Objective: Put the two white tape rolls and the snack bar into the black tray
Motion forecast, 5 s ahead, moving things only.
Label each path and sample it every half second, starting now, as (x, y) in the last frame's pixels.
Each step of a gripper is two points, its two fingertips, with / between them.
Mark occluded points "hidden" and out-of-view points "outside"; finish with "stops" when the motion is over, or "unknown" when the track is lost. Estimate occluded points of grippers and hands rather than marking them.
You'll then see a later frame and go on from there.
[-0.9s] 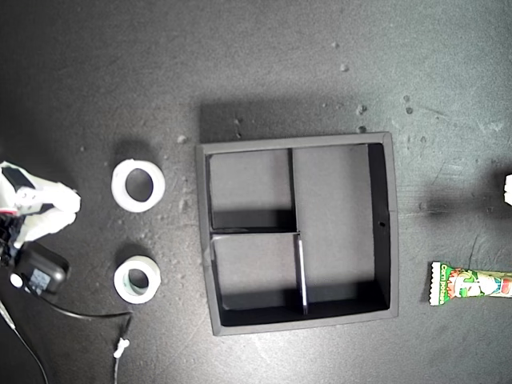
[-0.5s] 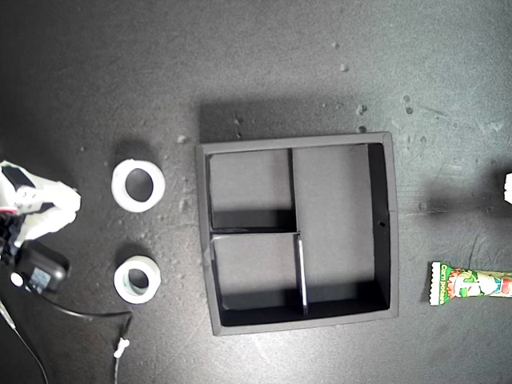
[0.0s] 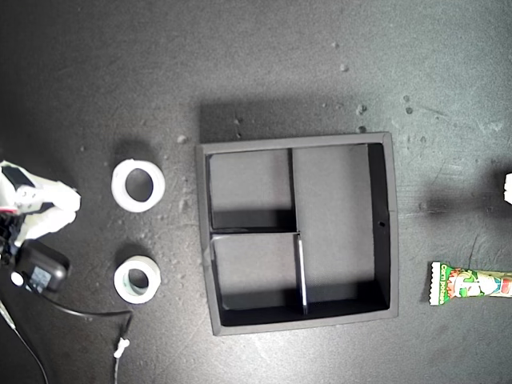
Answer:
larger white tape roll: (138, 186) (138, 186) (138, 186) (138, 186) (138, 186) (138, 184) (134, 174) (131, 165) (194, 174) (249, 192) hidden
green wrapped snack bar: (504, 284) (504, 284) (504, 284) (504, 284) (504, 284) (504, 284) (504, 284) (504, 284) (504, 282) (499, 280) (483, 261)
left gripper: (79, 200)/(75, 213) (94, 210)/(84, 227) (109, 219)/(94, 240) (122, 218)/(103, 243) (133, 202)/(111, 230) (141, 187)/(118, 217) (139, 178)/(121, 204) (136, 170)/(124, 191) (200, 181)/(189, 200) (254, 196)/(243, 215) (244, 197)/(230, 219)
right gripper: (506, 184)/(505, 194) (498, 185)/(497, 195) (491, 186)/(489, 197) (487, 191)/(487, 201) (490, 202)/(493, 209) (486, 217)/(494, 226) (456, 247)/(473, 281) (426, 278)/(453, 336) (464, 267)/(473, 311) (482, 261)/(480, 296) (468, 241)/(461, 270)

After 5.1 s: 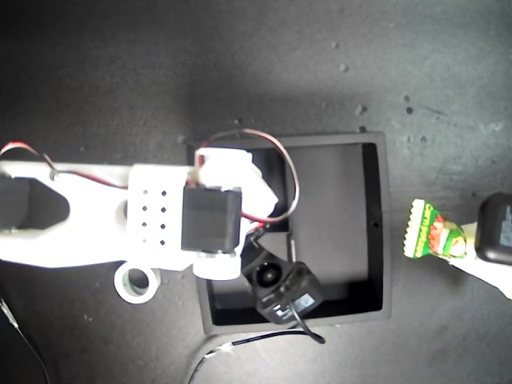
smaller white tape roll: (137, 280) (137, 280) (137, 280) (136, 279) (135, 275) (158, 272) (256, 272) (256, 263) stops
green wrapped snack bar: (480, 256) (487, 178) (458, 144) (407, 179) (370, 187) (341, 194) (343, 198) stops
left gripper: (239, 196)/(225, 219) (182, 150)/(149, 198) (127, 271)/(102, 303) (135, 287)/(115, 310) (137, 280)/(121, 300) (163, 274)/(150, 293) (258, 274)/(245, 294) (241, 259)/(226, 282) (161, 232)/(151, 251) (80, 205)/(75, 220) (84, 203)/(79, 218)
right gripper: (465, 236)/(458, 263) (488, 158)/(476, 186) (428, 138)/(435, 160) (374, 201)/(397, 206) (326, 201)/(361, 208) (325, 192)/(361, 204) (474, 156)/(476, 176) outside outside (487, 190)/(487, 202) (499, 179)/(498, 191)

